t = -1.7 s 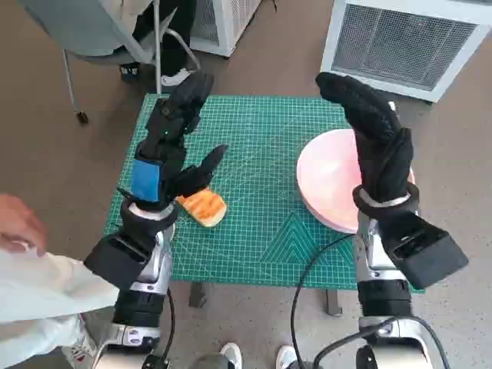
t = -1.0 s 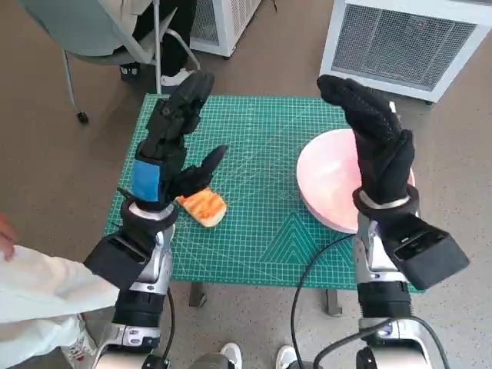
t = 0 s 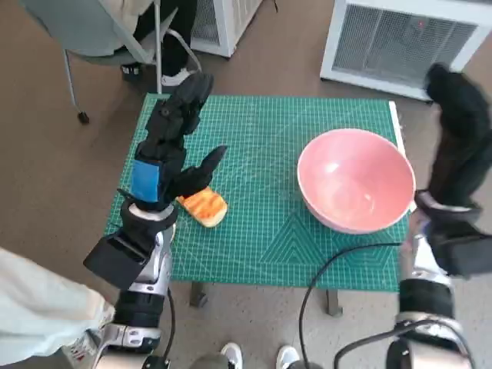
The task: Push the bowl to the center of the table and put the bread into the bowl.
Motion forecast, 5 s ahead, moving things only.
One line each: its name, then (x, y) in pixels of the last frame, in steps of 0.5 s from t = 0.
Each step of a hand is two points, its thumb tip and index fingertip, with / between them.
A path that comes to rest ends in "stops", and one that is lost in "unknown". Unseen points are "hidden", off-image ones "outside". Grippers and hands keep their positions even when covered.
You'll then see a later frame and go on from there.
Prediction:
pink bowl: (356, 181) (353, 181) (351, 181) (341, 182) (319, 179) (290, 175) (280, 174) stops
left robot hand: (225, 147)/(208, 76) (223, 146)/(206, 76) (221, 146)/(204, 75) (217, 146)/(200, 75) (212, 149)/(195, 78) (208, 151)/(191, 84) (198, 154)/(181, 88) (180, 164)/(177, 102) (171, 182)/(189, 125) (173, 200)/(202, 154) (177, 210)/(210, 174)
right robot hand: (490, 132)/(432, 69) (478, 141)/(429, 98) (466, 151)/(426, 127) (443, 155)/(410, 144) (421, 143)/(388, 135) (395, 125)/(362, 119) (388, 103)/(353, 99) (395, 73)/(350, 58) (394, 90)/(317, 48) (386, 122)/(294, 68) (387, 131)/(295, 75)
human hand: outside outside outside (1, 229)/(8, 237) (2, 229)/(16, 234) (8, 228)/(25, 232) (11, 232)/(27, 234) (12, 233)/(28, 233) (14, 230)/(30, 230) (11, 232)/(26, 234) (8, 235)/(23, 238)

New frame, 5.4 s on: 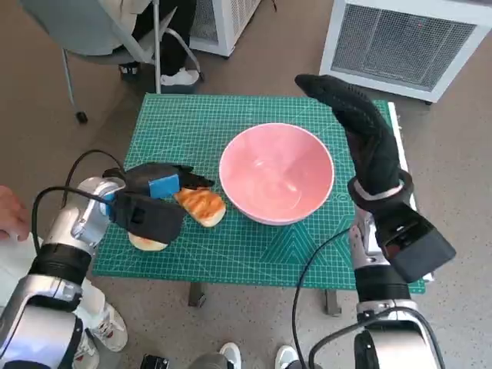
long striped bread: (200, 200) (200, 200) (198, 199) (187, 175) (195, 141) (233, 148) (272, 155) (263, 178) (263, 185) (268, 185) (268, 185)
left robot hand: (181, 214)/(214, 183) (187, 214)/(221, 182) (184, 211)/(218, 186) (172, 188)/(205, 162) (179, 157)/(213, 123) (218, 162)/(253, 132) (256, 168)/(293, 140) (254, 180)/(296, 139) (238, 180)/(283, 124) (195, 192)/(235, 130) (140, 233)/(174, 170)
right robot hand: (389, 135)/(298, 78) (390, 136)/(298, 80) (389, 138)/(299, 84) (391, 140)/(302, 85) (396, 140)/(306, 83) (403, 138)/(313, 81) (411, 135)/(320, 78) (413, 138)/(322, 80) (409, 140)/(318, 83) (408, 141)/(317, 84) (408, 143)/(316, 88)

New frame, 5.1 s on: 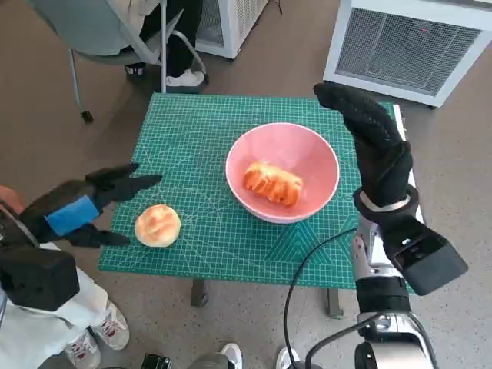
round bread bun: (152, 228) (152, 228) (152, 228) (152, 228) (153, 226) (164, 166) (220, 134) (267, 127) (283, 142) (292, 156) (292, 163)
left robot hand: (129, 241)/(161, 178) (135, 251)/(168, 192) (149, 256)/(180, 203) (157, 252)/(185, 207) (155, 247)/(179, 213) (172, 189)/(190, 152) (225, 158)/(249, 122) (268, 151)/(298, 115) (280, 158)/(314, 113) (279, 155)/(307, 93) (268, 148)/(270, 73)
right robot hand: (407, 143)/(316, 88) (406, 142)/(314, 88) (408, 140)/(317, 87) (410, 141)/(317, 88) (410, 143)/(318, 90) (409, 140)/(317, 89) (411, 138)/(318, 88) (415, 138)/(322, 87) (418, 140)/(325, 88) (419, 137)/(327, 82) (423, 128)/(330, 67)
human hand: (9, 233)/(25, 234) (6, 234)/(22, 238) (3, 240)/(17, 242) (2, 242)/(16, 244) (3, 245)/(17, 247) (2, 240)/(15, 241) (2, 242)/(16, 244) (2, 244)/(16, 247) (1, 245)/(9, 250) (0, 246)/(2, 254) outside

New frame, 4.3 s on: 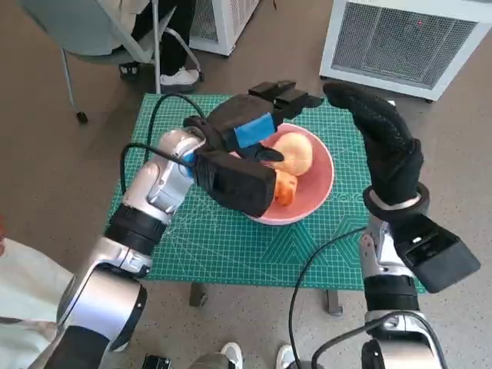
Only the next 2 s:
round bread bun: (291, 154) (292, 160) (293, 167) stops
left robot hand: (283, 158)/(322, 101) (272, 151)/(285, 81) (261, 143)/(247, 60) (249, 143)/(225, 55) (240, 144)/(218, 55)
right robot hand: (418, 141)/(325, 88) (421, 131)/(329, 73) (425, 122)/(332, 59) (424, 114)/(331, 49) (420, 109)/(324, 45)

